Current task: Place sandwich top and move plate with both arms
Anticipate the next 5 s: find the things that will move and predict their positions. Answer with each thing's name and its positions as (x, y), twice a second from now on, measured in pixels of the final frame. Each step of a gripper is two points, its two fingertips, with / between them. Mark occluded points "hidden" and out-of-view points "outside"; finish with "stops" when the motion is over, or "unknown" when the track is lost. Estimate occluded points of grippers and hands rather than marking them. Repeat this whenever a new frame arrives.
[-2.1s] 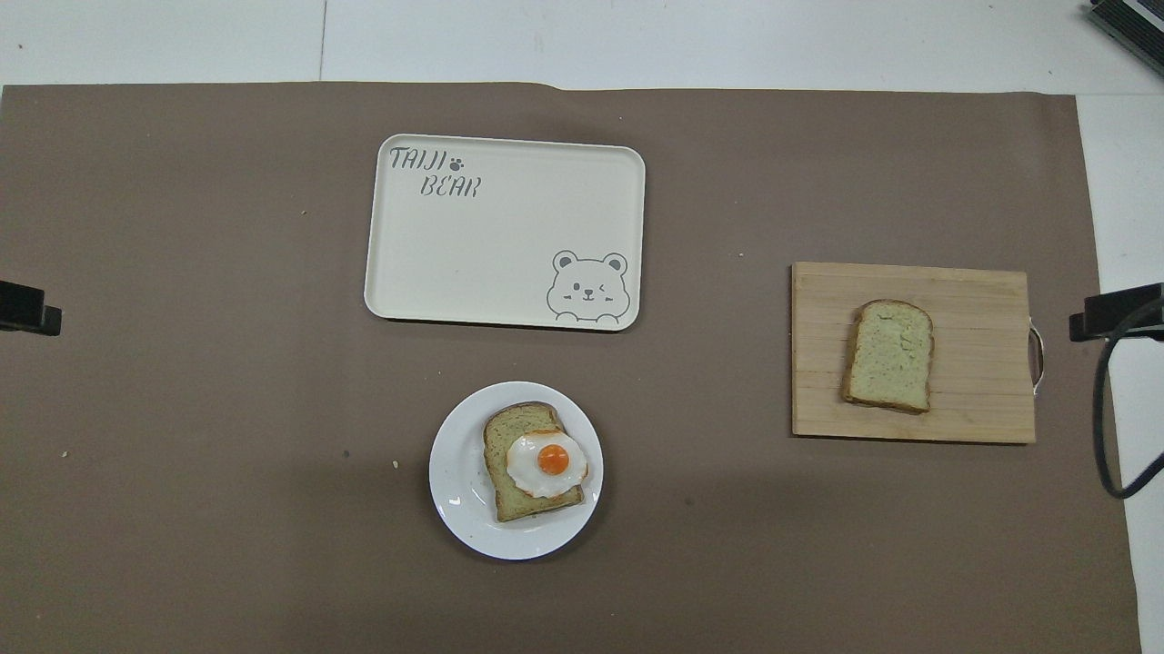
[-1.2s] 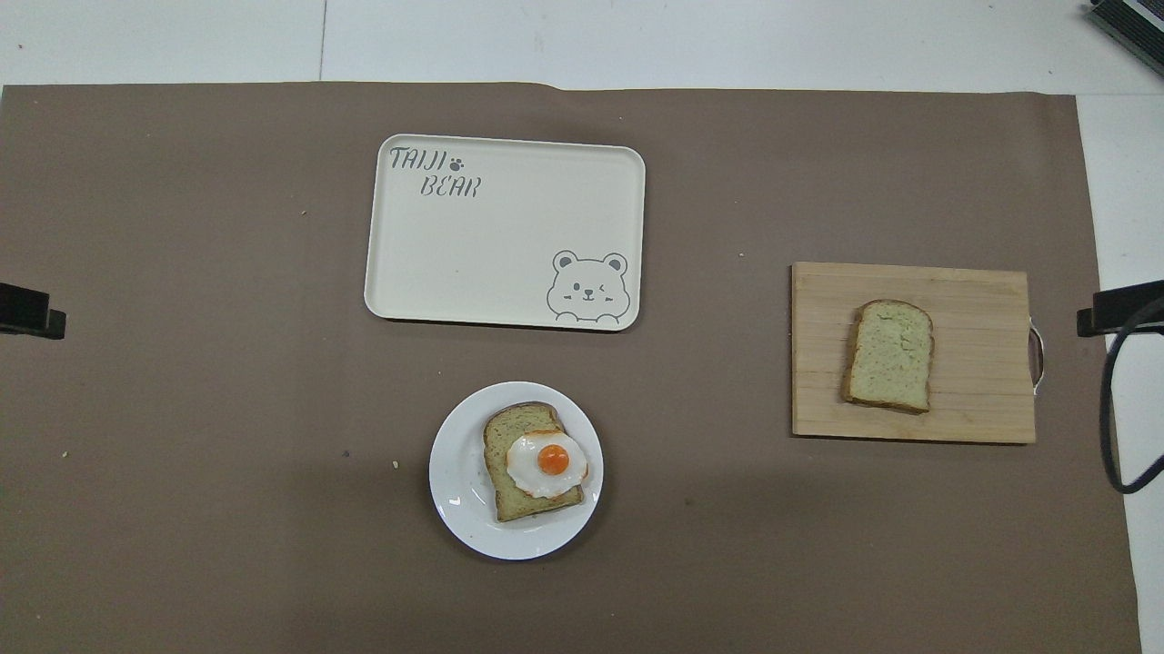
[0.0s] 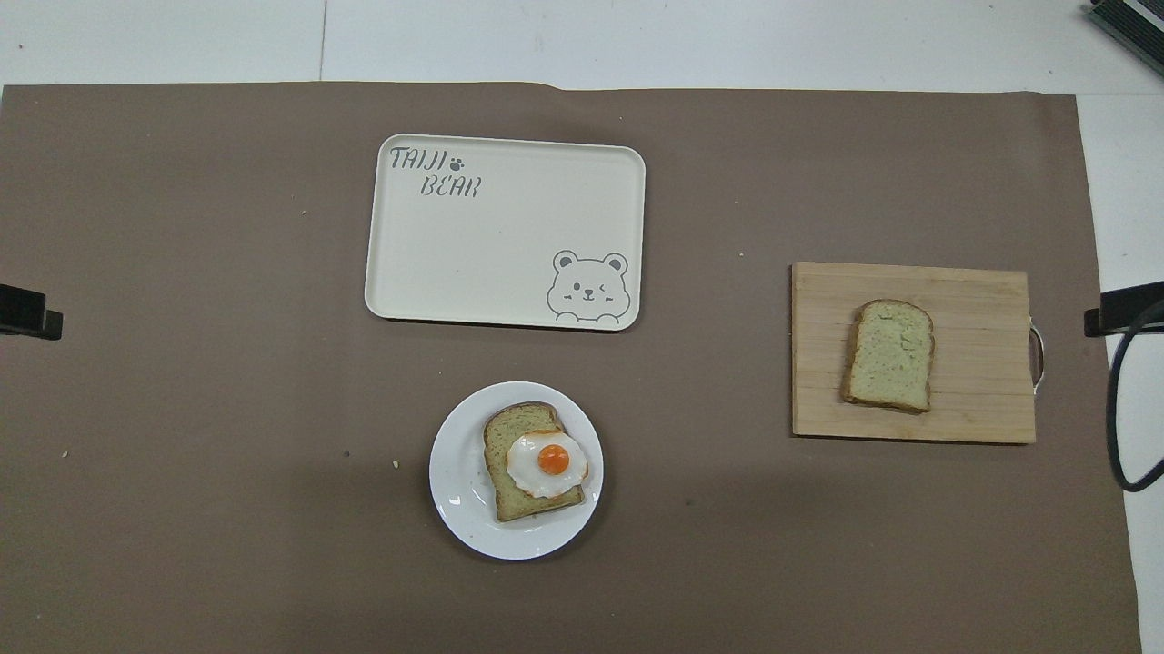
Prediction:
right gripper: (1086, 322)/(1086, 327) (1094, 323)/(1094, 328) (1095, 326)/(1095, 331) (1098, 330)/(1098, 336) (1100, 332)/(1100, 338) (1100, 332)/(1100, 338) (1100, 333)/(1100, 339) (1088, 333)/(1088, 338) (1039, 330)/(1040, 335) (977, 327)/(980, 333) (937, 328)/(940, 335)

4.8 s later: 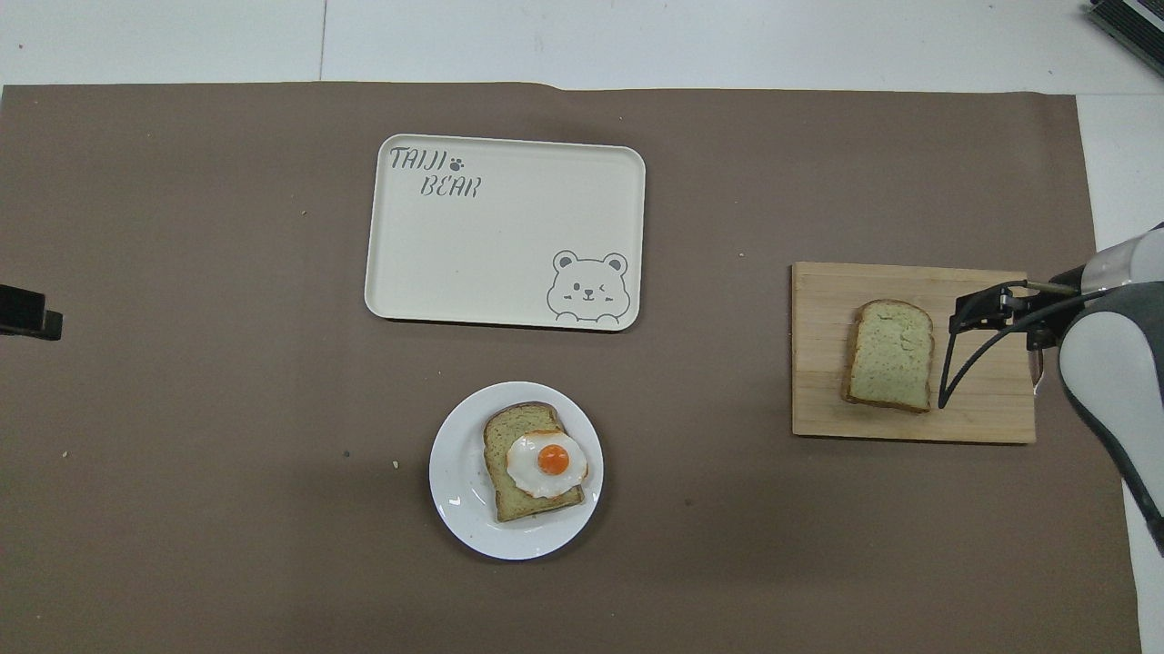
plain bread slice: (889, 356) (889, 356) (889, 356) (889, 356) (889, 356) (888, 353) (892, 343) (903, 332) (887, 328) (820, 345) (740, 363)
right gripper: (949, 323)/(953, 331) (918, 334)/(923, 341) (897, 342)/(905, 348) (891, 348)/(902, 355) (893, 353)/(905, 358) (904, 355)/(909, 359) (916, 346)/(919, 349) (931, 331)/(935, 336) (916, 326)/(920, 331) (845, 338)/(850, 341) (763, 354)/(768, 357)

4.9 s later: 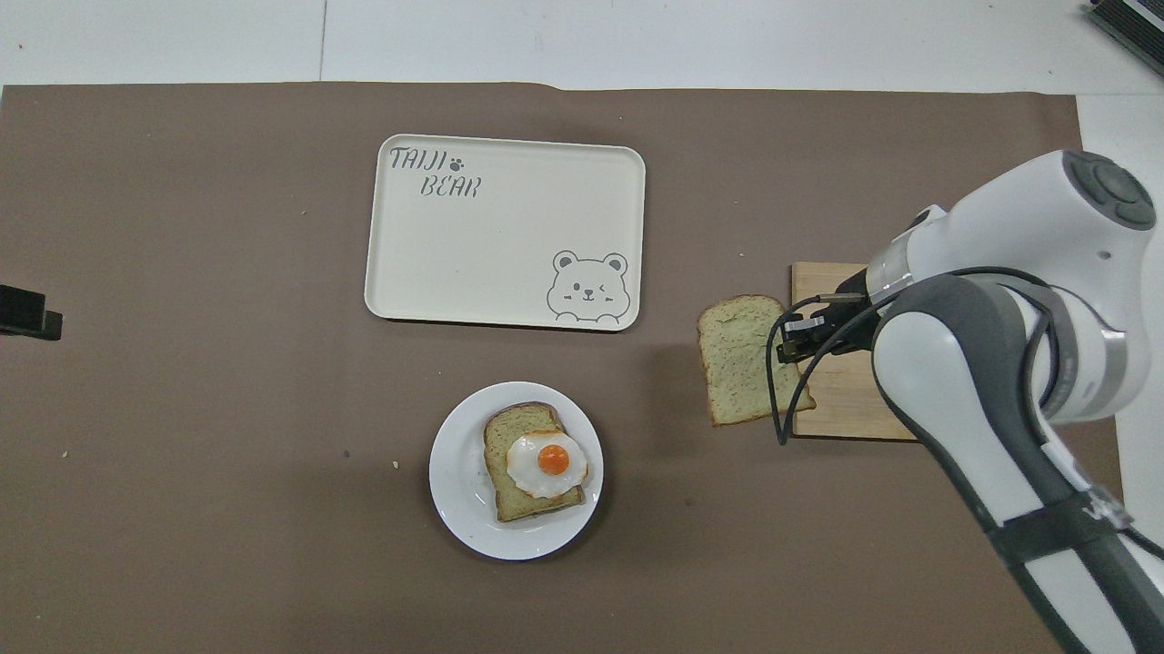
plain bread slice: (751, 362) (652, 374) (574, 401) (533, 435) (515, 455) stops
right gripper: (775, 352)/(780, 356) (672, 364)/(677, 368) (586, 389)/(592, 393) (537, 424)/(542, 428) (514, 445)/(520, 448) (502, 443)/(511, 449) (522, 401)/(530, 409) (587, 355)/(593, 362) (664, 317)/(669, 324) (741, 295)/(746, 302) (832, 274)/(836, 283)

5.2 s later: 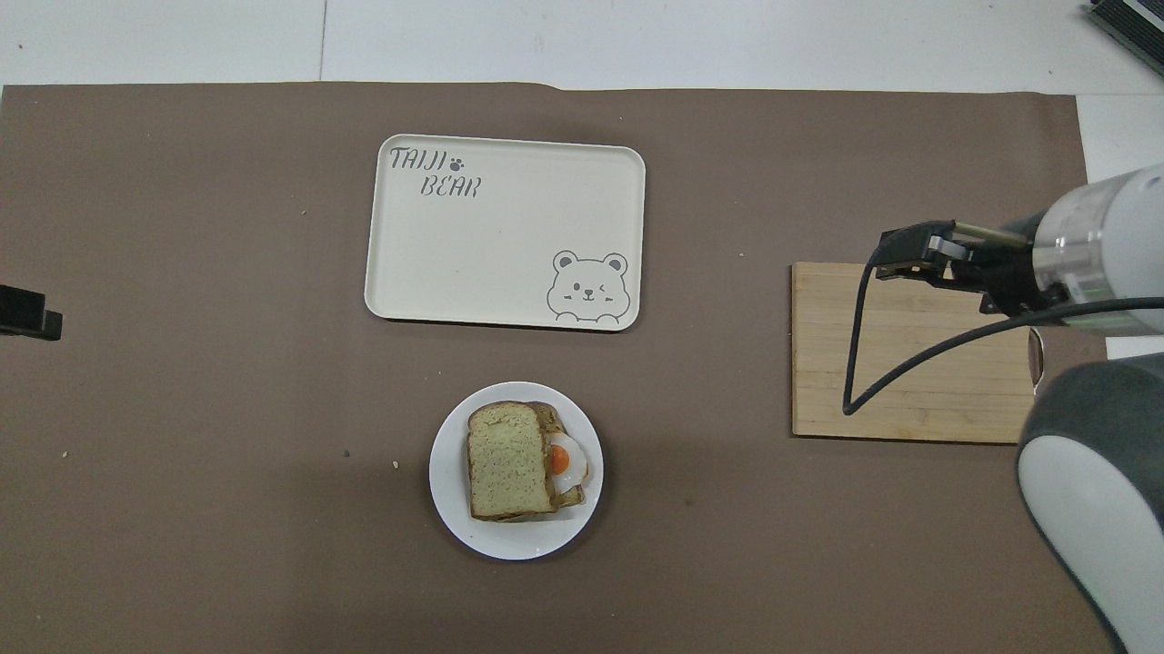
left gripper: (62, 323)/(60, 329) (67, 323)/(66, 329) (79, 323)/(78, 329) (54, 318)/(52, 323) (32, 314)/(30, 320) (38, 320)/(36, 324) (129, 354)/(127, 357) (270, 391)/(268, 395) (353, 420)/(351, 423) (405, 447)/(401, 451) (444, 472)/(438, 476)
right gripper: (877, 260)/(880, 271) (998, 265)/(1001, 275) (1107, 295)/(1109, 302) (1075, 320)/(1077, 325) (1072, 318)/(1072, 324) (1053, 323)/(1053, 328) stops

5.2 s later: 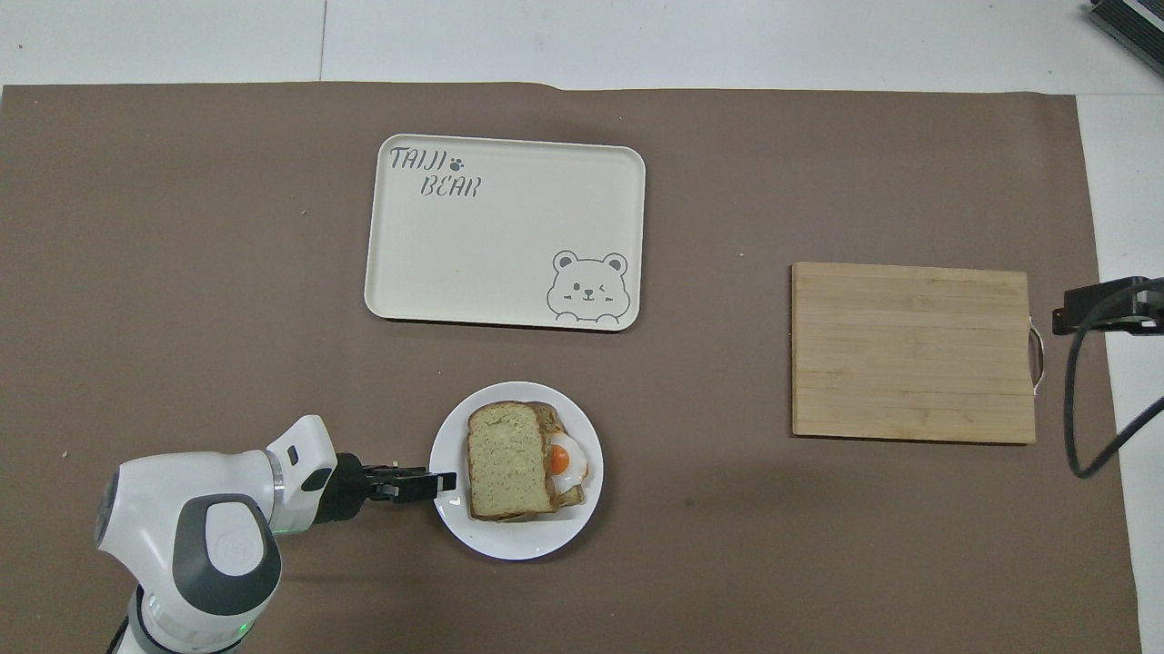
plain bread slice: (509, 461) (509, 461) (509, 461) (509, 461) (513, 461) (507, 449) (477, 393) (444, 297) (426, 218) (440, 216) (463, 202)
round white plate: (516, 470) (516, 470) (516, 470) (516, 470) (518, 470) (510, 458) (481, 402) (449, 307) (429, 229) (442, 229) (467, 211)
bread slice with fried egg: (533, 461) (533, 461) (533, 461) (533, 461) (536, 462) (529, 450) (501, 392) (469, 297) (449, 219) (462, 220) (485, 202)
left gripper: (457, 480)/(449, 483) (459, 482)/(452, 485) (460, 488)/(453, 491) (458, 494)/(452, 496) (456, 494)/(451, 497) (444, 482)/(440, 485) (415, 431)/(411, 434) (382, 339)/(378, 342) (364, 258)/(359, 260) (380, 251)/(376, 254) (408, 240)/(405, 242)

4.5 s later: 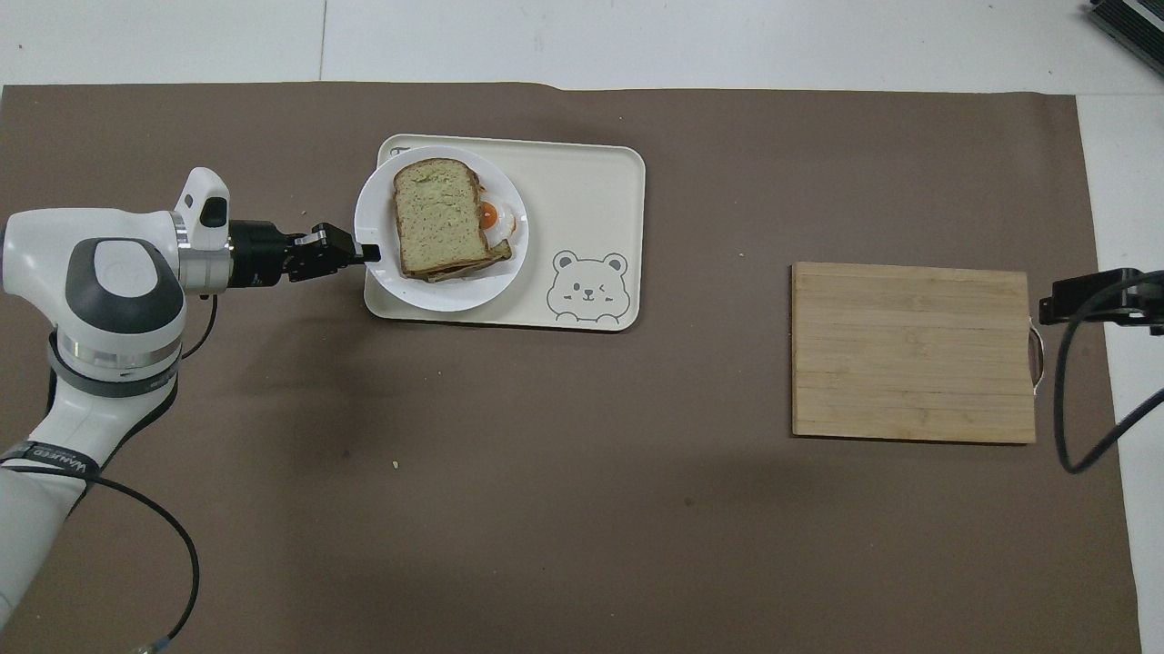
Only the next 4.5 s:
plain bread slice: (440, 216) (464, 202) (496, 213) (512, 221) stops
round white plate: (442, 229) (468, 211) (502, 223) (520, 229) stops
bread slice with fried egg: (462, 220) (486, 202) (518, 212) (535, 218) stops
left gripper: (380, 251)/(376, 254) (410, 240)/(406, 242) (447, 250)/(441, 252) (456, 251)/(450, 254) (396, 240)/(393, 244) (242, 252)/(240, 257) (73, 282)/(69, 287) outside outside outside

